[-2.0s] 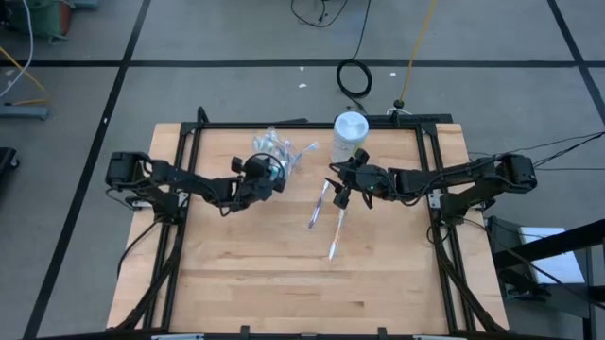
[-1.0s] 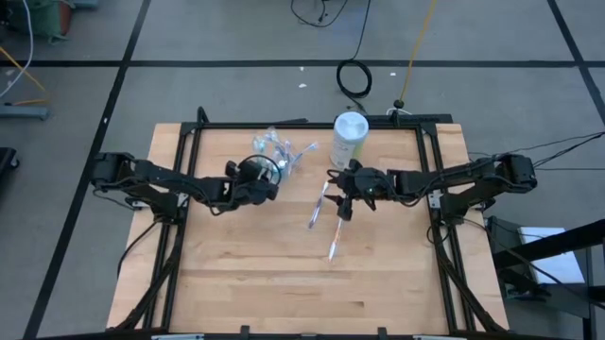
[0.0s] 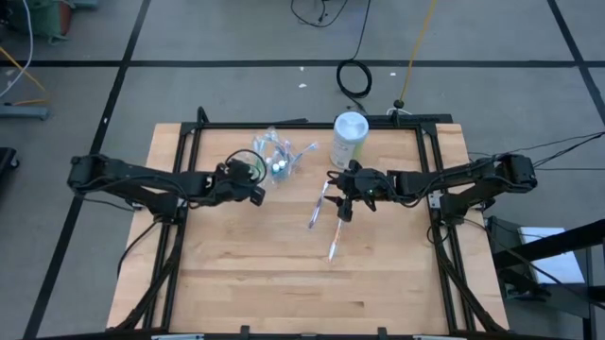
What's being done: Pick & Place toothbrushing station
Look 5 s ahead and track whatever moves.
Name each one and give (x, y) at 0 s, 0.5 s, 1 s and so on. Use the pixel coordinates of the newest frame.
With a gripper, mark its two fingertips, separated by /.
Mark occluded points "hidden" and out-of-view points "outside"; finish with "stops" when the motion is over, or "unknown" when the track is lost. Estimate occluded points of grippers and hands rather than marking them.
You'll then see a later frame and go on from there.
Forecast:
orange and white toothbrush: (337, 234) (337, 234) (337, 234) (337, 234) (337, 234) (336, 234) (335, 234) (341, 232) (338, 214) (328, 195) (315, 173)
robot's right gripper: (324, 196)/(328, 183) (324, 195)/(328, 183) (324, 195)/(328, 183) (323, 203)/(327, 190) (331, 224)/(335, 214) (339, 220)/(346, 214) (335, 226)/(342, 220) (337, 223)/(339, 221) (328, 225)/(328, 225) (309, 206)/(309, 206) (306, 161)/(306, 161)

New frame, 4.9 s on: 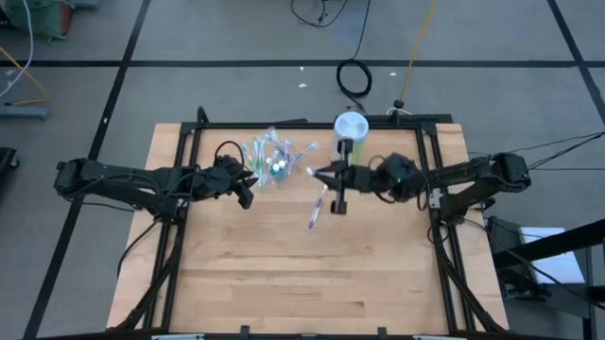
orange and white toothbrush: (320, 179) (297, 145) (283, 144) (281, 148) (281, 152) (281, 155) stops
robot's left gripper: (254, 173)/(258, 178) (258, 170)/(262, 175) (260, 167)/(264, 173) (260, 169)/(265, 175) (261, 170)/(265, 176) (261, 170)/(265, 176) (261, 170)/(265, 176) (261, 170)/(265, 176) (262, 173)/(266, 178) (291, 193)/(293, 200) (296, 195)/(298, 201)
robot's right gripper: (310, 172)/(310, 172) (294, 125)/(294, 125) (278, 131)/(278, 131) (278, 134)/(278, 134) (286, 144)/(286, 144) (288, 158)/(288, 158) (290, 156)/(292, 152) (290, 163)/(294, 154) (309, 171)/(313, 162) (327, 199)/(330, 190) (327, 189)/(332, 182)

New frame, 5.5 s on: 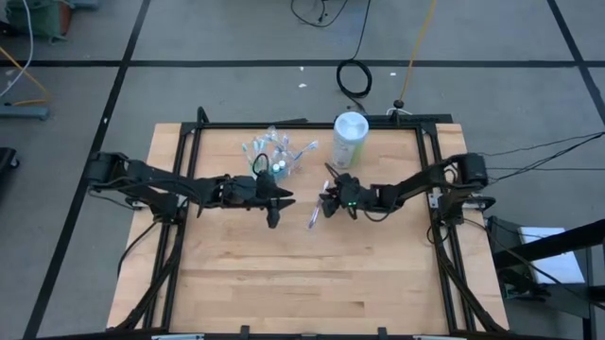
purple and white toothbrush: (319, 205) (320, 205) (327, 204) (325, 204) (313, 201) (302, 198) (289, 192) (274, 181) (259, 171) (252, 163) (257, 161)
robot's left gripper: (294, 194)/(296, 200) (289, 192)/(291, 199) (289, 192)/(291, 199) (289, 194)/(291, 201) (296, 189)/(296, 198) (298, 186)/(298, 202) (298, 191)/(298, 199) (296, 197)/(296, 199) (276, 184)/(277, 185) (251, 156)/(251, 156) (262, 167)/(262, 168)
robot's right gripper: (320, 195)/(326, 190) (316, 194)/(322, 189) (316, 202)/(316, 202) (314, 197)/(314, 197) (308, 188)/(308, 188) (286, 190)/(286, 189) (286, 189)/(286, 189) (286, 197)/(286, 192) (296, 201)/(297, 191) (302, 203)/(303, 194) (302, 203)/(303, 194)

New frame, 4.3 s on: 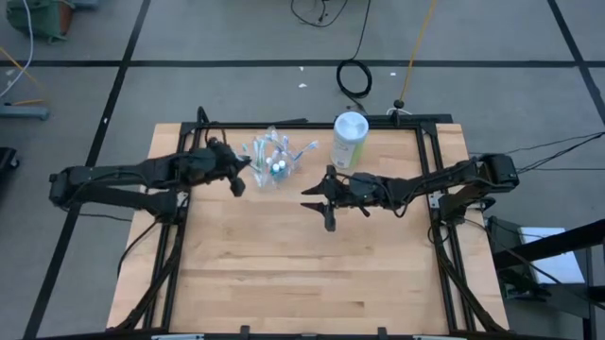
purple and white toothbrush: (251, 164) (255, 162) (260, 160) stops
robot's left gripper: (252, 160)/(252, 161) (258, 162)/(258, 162) (262, 168)/(263, 170) (256, 164)/(262, 172) (241, 162)/(247, 171) (229, 160)/(229, 161) (231, 167)/(231, 168) (232, 174)/(232, 175) (238, 181)/(238, 181) stops
robot's right gripper: (301, 203)/(302, 193) (302, 203)/(303, 194) (302, 203)/(303, 194) (302, 203)/(303, 194) (312, 203)/(312, 194) (348, 190)/(348, 189) (368, 197)/(368, 197) (376, 191)/(376, 191) (377, 189)/(377, 189) stops

